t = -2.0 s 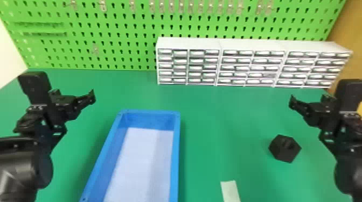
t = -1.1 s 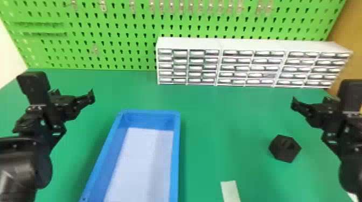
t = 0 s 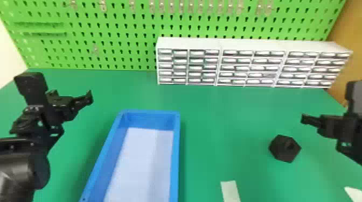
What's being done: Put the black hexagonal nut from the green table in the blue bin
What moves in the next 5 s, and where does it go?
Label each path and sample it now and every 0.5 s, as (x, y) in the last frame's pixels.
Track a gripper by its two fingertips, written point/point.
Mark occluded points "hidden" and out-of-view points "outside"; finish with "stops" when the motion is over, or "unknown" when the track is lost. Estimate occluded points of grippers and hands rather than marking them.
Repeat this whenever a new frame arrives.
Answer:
robot's right gripper: (304, 115)/(334, 118) (307, 118)/(337, 122) (306, 119)/(334, 120) (306, 120)/(334, 121) (310, 125)/(338, 127) (307, 128)/(335, 130) (305, 131)/(333, 134) (300, 133)/(327, 135) (297, 135)/(324, 137) (297, 142)/(324, 144) (297, 142)/(323, 144)

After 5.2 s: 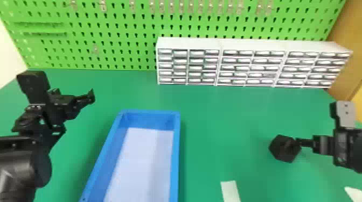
black hexagonal nut: (284, 148) (284, 148) (284, 148) (286, 150) (288, 151) (291, 150) (292, 149) (291, 146) (292, 139) (286, 120) (276, 105)
robot's right gripper: (297, 141)/(323, 143) (294, 142)/(320, 145) (293, 143)/(318, 146) (294, 144)/(319, 147) (292, 147)/(317, 150) (296, 147)/(308, 148) (295, 145)/(303, 145) (295, 143)/(303, 144) (298, 134)/(305, 134) (290, 114)/(298, 113) (280, 99)/(288, 98)

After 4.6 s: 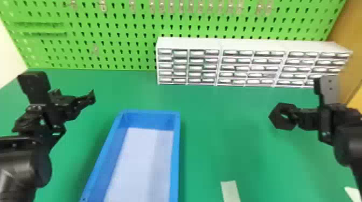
black hexagonal nut: (284, 116) (274, 103) (255, 94) (235, 96) (216, 98) (199, 101) (184, 104) (173, 106) (162, 110) (152, 115) (147, 121)
robot's right gripper: (289, 111)/(296, 110) (277, 97)/(285, 96) (257, 88)/(264, 87) (235, 88)/(241, 86) (215, 92)/(221, 90) (198, 96)/(204, 93) (184, 97)/(190, 93) (176, 97)/(182, 94) (161, 104)/(167, 100) (152, 108)/(157, 104) (147, 112)/(153, 107)

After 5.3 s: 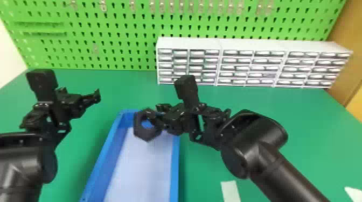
black hexagonal nut: (148, 125) (158, 138) (160, 140) stops
robot's left gripper: (65, 89)/(97, 91) (65, 89)/(97, 90) (65, 89)/(97, 90) (64, 90)/(96, 91) (63, 90)/(95, 91) (63, 90)/(95, 91) (60, 90)/(92, 91) (59, 90)/(91, 91) stops
robot's right gripper: (145, 113)/(153, 107) (144, 117)/(160, 104) (148, 115)/(164, 103) (179, 103)/(195, 94) (210, 97)/(228, 90) (241, 95)/(261, 91) (261, 95)/(282, 92) (271, 95)/(294, 93) (283, 98)/(308, 97) (291, 105)/(323, 104) (295, 105)/(325, 105)

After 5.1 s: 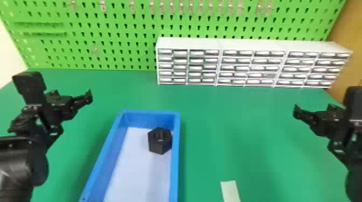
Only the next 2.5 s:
robot's right gripper: (295, 105)/(326, 105) (302, 105)/(334, 105) stops

